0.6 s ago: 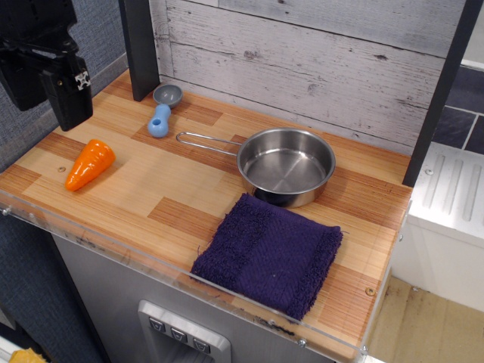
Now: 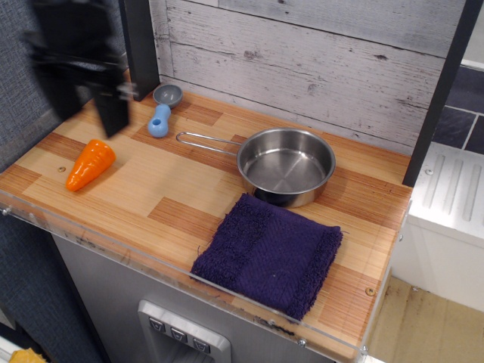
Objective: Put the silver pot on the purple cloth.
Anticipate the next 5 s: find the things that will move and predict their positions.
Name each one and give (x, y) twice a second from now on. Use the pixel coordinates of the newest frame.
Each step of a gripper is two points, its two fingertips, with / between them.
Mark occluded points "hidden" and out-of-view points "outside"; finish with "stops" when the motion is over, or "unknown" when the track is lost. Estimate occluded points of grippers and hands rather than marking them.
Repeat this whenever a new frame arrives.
silver pot: (283, 166) (283, 166) (283, 166) (283, 166) (283, 166) (279, 167) (265, 156) (251, 164) (246, 200) (249, 233) (252, 238)
black robot gripper: (69, 114)/(116, 132) (173, 129)/(216, 154) (278, 144)/(316, 176) (289, 162)/(319, 188) (301, 180)/(322, 200) (299, 197)/(308, 210) (282, 178)/(289, 189) (259, 186)/(262, 197) (247, 228)/(247, 239) (247, 257)/(247, 270) (233, 247)/(231, 269)

